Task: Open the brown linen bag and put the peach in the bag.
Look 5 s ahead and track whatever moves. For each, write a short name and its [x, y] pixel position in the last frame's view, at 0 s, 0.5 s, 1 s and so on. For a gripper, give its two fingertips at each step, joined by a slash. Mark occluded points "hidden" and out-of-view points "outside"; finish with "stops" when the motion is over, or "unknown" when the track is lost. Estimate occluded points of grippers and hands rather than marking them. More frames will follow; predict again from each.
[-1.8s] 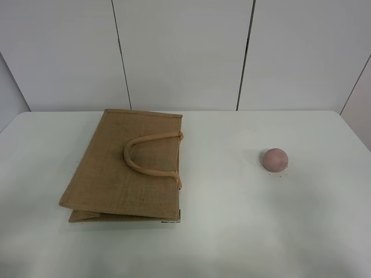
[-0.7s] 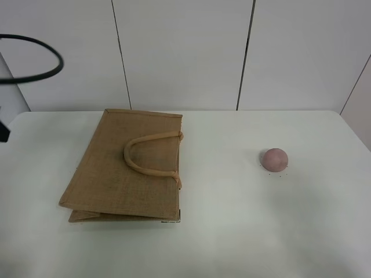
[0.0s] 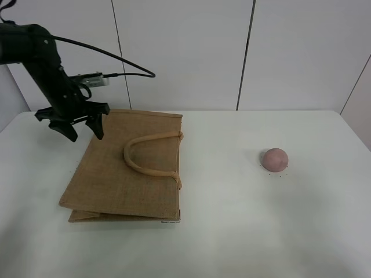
brown linen bag: [130, 167] [130, 167] [130, 167] [130, 167] [129, 167] [127, 160] [125, 155] stops
left gripper: [75, 141]/[101, 139] [93, 148]/[118, 148] [111, 155]/[134, 156] [121, 159]/[134, 160] [121, 147]/[126, 148] [105, 87]/[112, 89] [95, 50]/[103, 52] [93, 46]/[102, 48] stops
right gripper: outside outside outside outside outside outside outside outside [293, 150]/[336, 146] [267, 154]/[302, 151] [260, 163]/[292, 161]

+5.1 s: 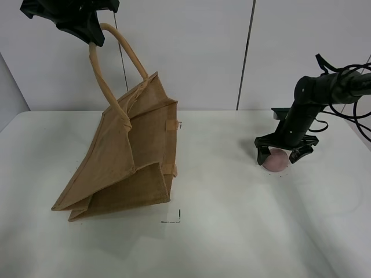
pink peach: [275, 160] [260, 123] [226, 90] [161, 118] hidden hidden hidden [129, 155] stops
left gripper: [92, 44]/[101, 46] [91, 41]/[99, 43] [89, 38]/[97, 40] stops
right gripper: [260, 164]/[292, 163] [249, 126]/[266, 119] [219, 92]/[224, 81] [155, 120]/[153, 110] [124, 145]/[121, 135] [157, 140]/[165, 130] [200, 130]/[222, 121] [249, 121]/[281, 115] [281, 121]/[317, 118] [321, 168]/[358, 166] [351, 218]/[370, 217]

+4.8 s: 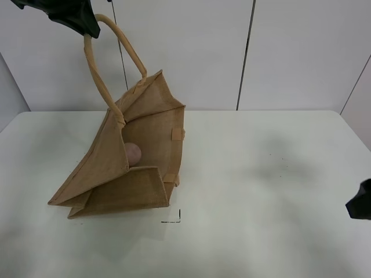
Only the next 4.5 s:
brown linen bag: [128, 154] [128, 154] [130, 159] [131, 166] stops
left gripper: [88, 37]/[96, 38] [88, 37]/[96, 38] [95, 53]/[103, 55] [113, 98]/[119, 99] [102, 119]/[115, 120] [84, 132]/[105, 132] [60, 145]/[87, 144] [32, 157]/[62, 155] outside outside

